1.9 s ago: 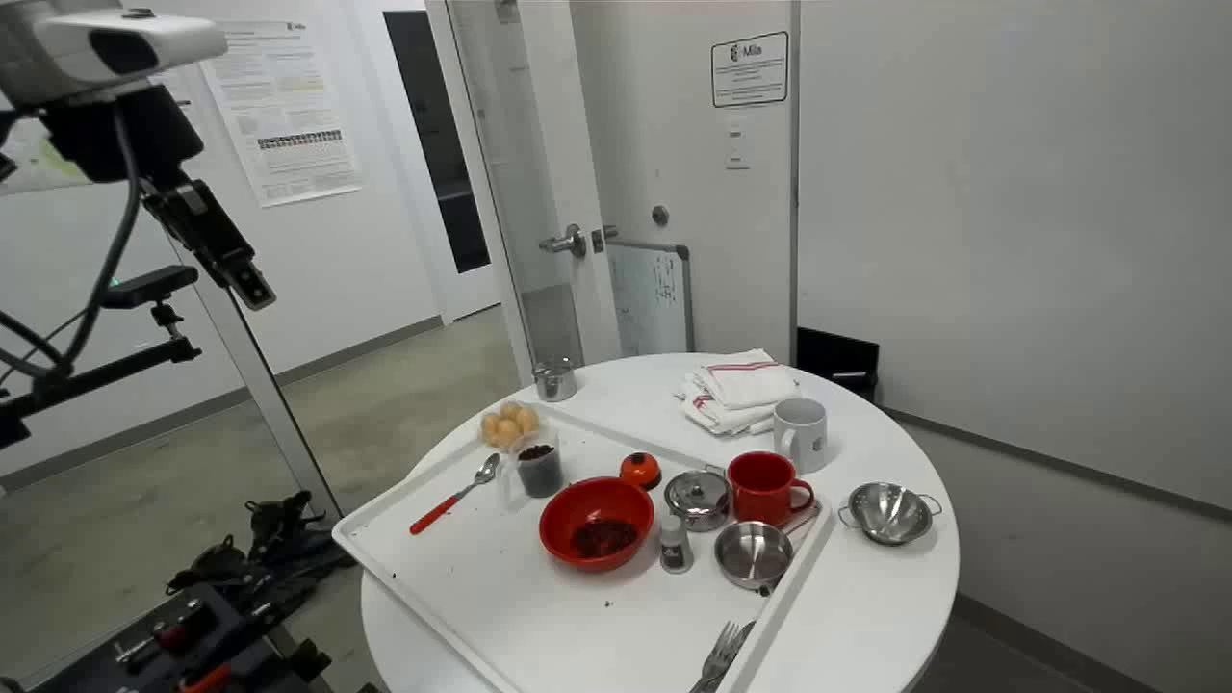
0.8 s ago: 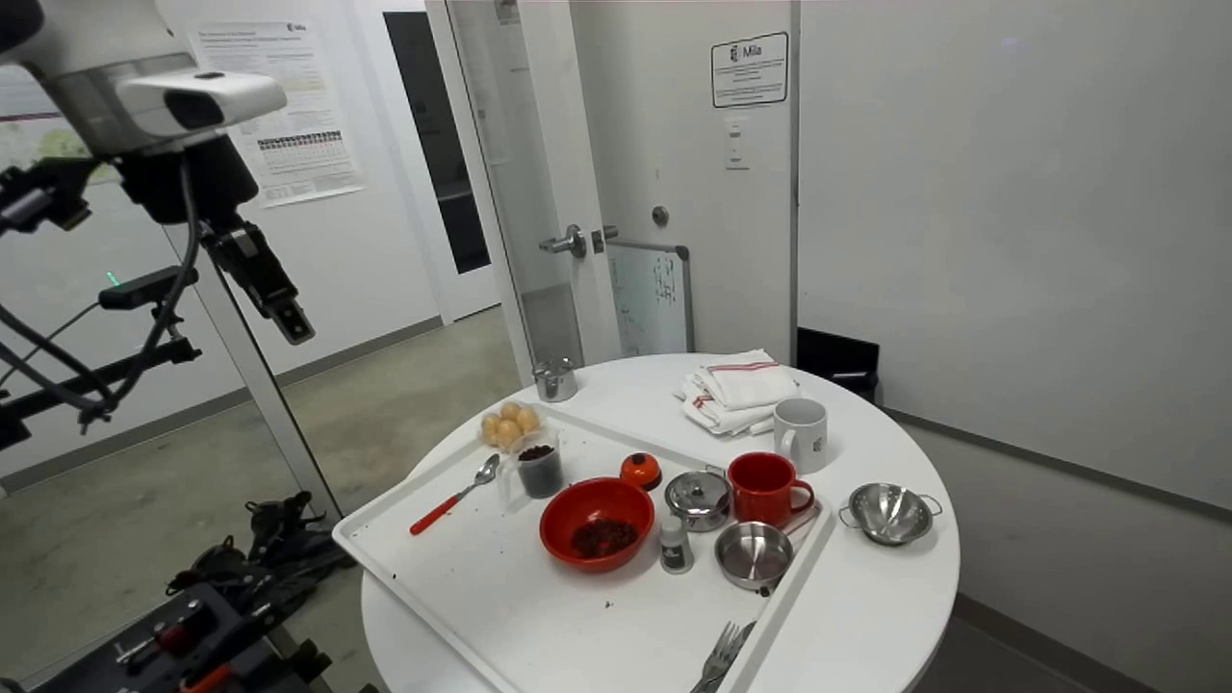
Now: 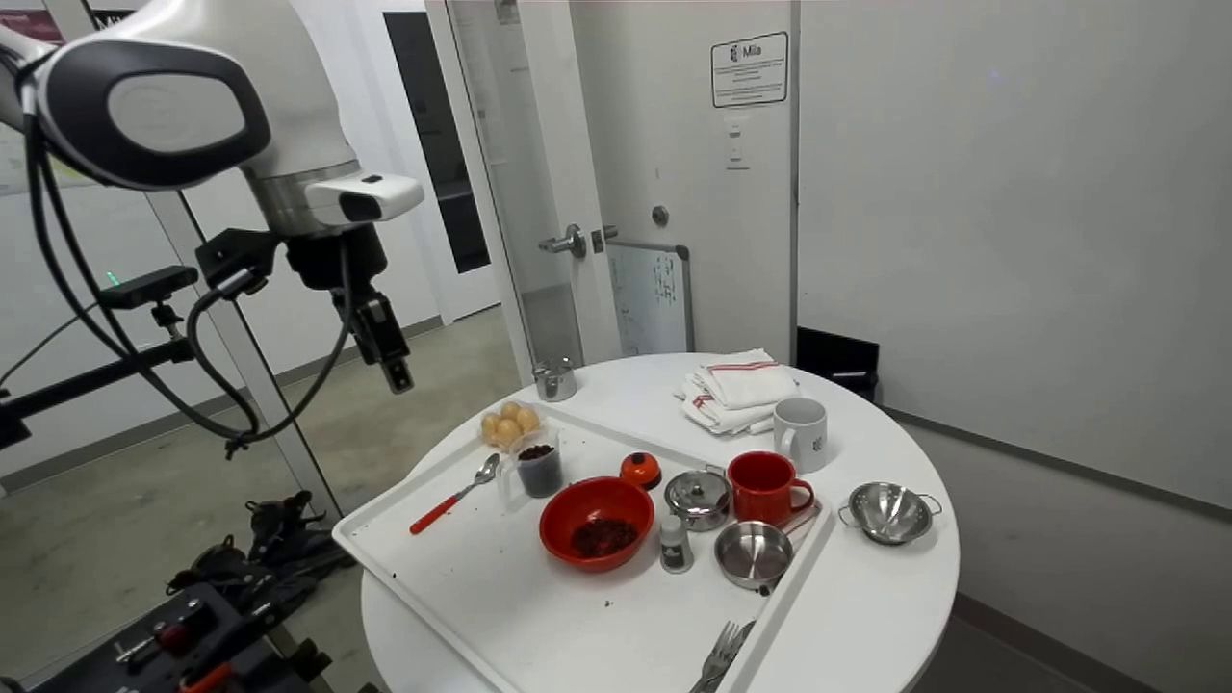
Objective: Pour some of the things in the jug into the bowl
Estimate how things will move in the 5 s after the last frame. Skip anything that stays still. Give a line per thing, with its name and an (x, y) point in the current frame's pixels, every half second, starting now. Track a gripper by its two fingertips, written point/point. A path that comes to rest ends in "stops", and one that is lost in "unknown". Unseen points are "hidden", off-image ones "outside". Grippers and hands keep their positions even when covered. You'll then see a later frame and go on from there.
gripper: (407, 388)/(381, 362) (428, 388)/(400, 364) (443, 409)/(422, 384) (473, 460)/(447, 438) (483, 471)/(453, 452) (493, 474)/(464, 454) (511, 498)/(484, 476) (521, 494)/(496, 473) (515, 492)/(504, 483) (507, 491)/(500, 485) (509, 474)/(502, 468)

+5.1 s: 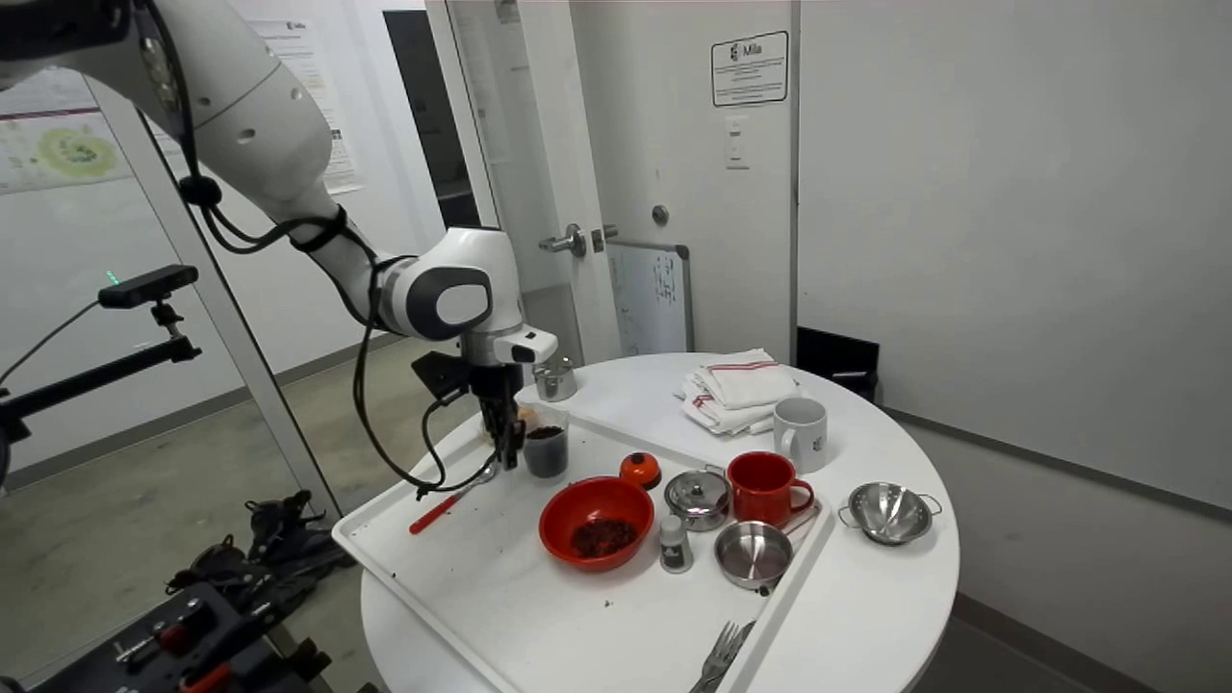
gripper: (512, 468)/(506, 462) (515, 462)/(514, 455) (515, 444)/(520, 437) (516, 442)/(523, 434) (521, 439)/(532, 431) (514, 417)/(525, 408) (508, 413)/(519, 403) (494, 418)/(505, 409) (510, 409)/(523, 399) (487, 397)/(501, 388) (484, 405)/(497, 397)

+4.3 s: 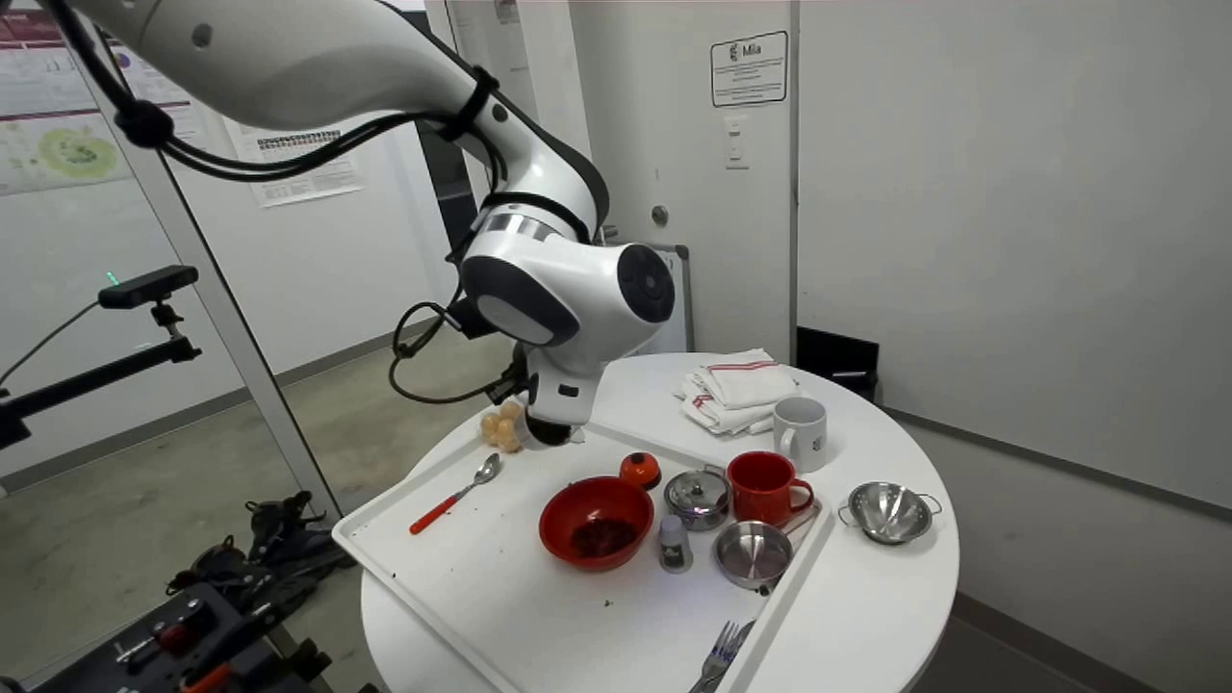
clear plastic jug with dark contents: (551, 418) (548, 422) (545, 426) (543, 429) (539, 422) (538, 422) (542, 426) (540, 424) (536, 408) (537, 423) (537, 458)
gripper: (495, 399)/(508, 389) (484, 404)/(497, 395) (486, 407)/(500, 400) (495, 395)/(509, 388) (494, 382)/(509, 377) (493, 380)/(508, 375) (500, 394)/(515, 388) (496, 398)/(509, 391) (476, 387)/(487, 379) (487, 417)/(496, 409) (489, 455)/(499, 446)

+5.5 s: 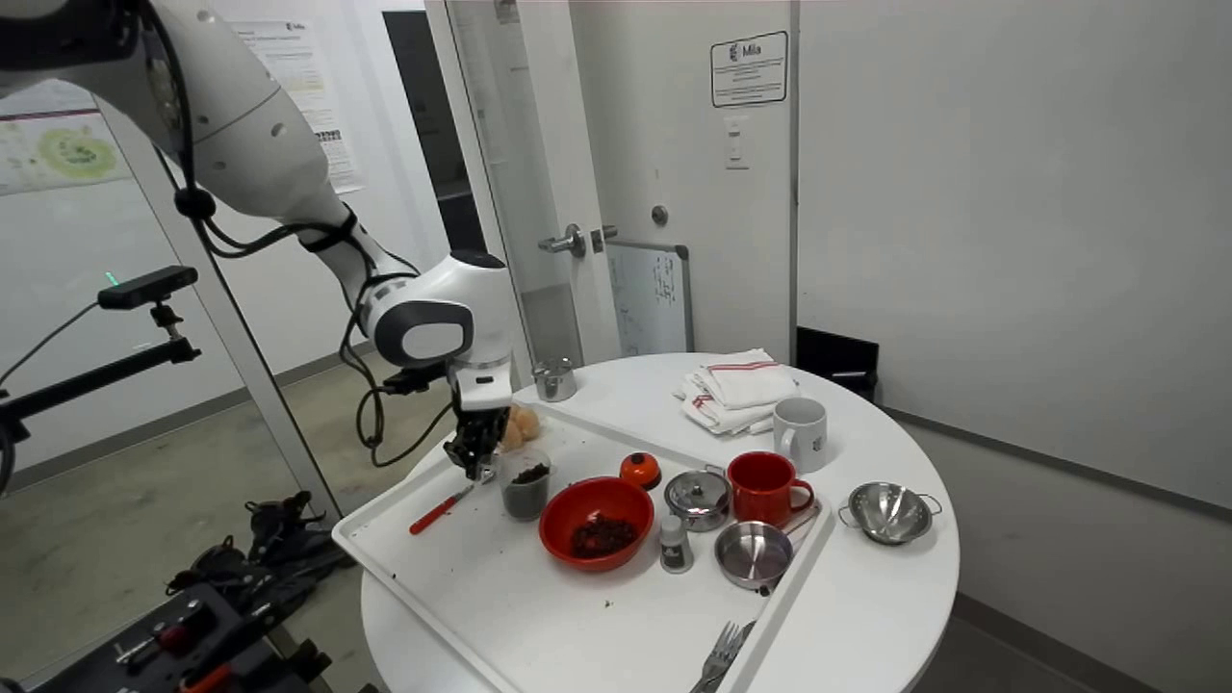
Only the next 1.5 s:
gripper: (475, 479)/(484, 470) (483, 498)/(506, 479) (478, 490)/(514, 458) (462, 457)/(494, 424)

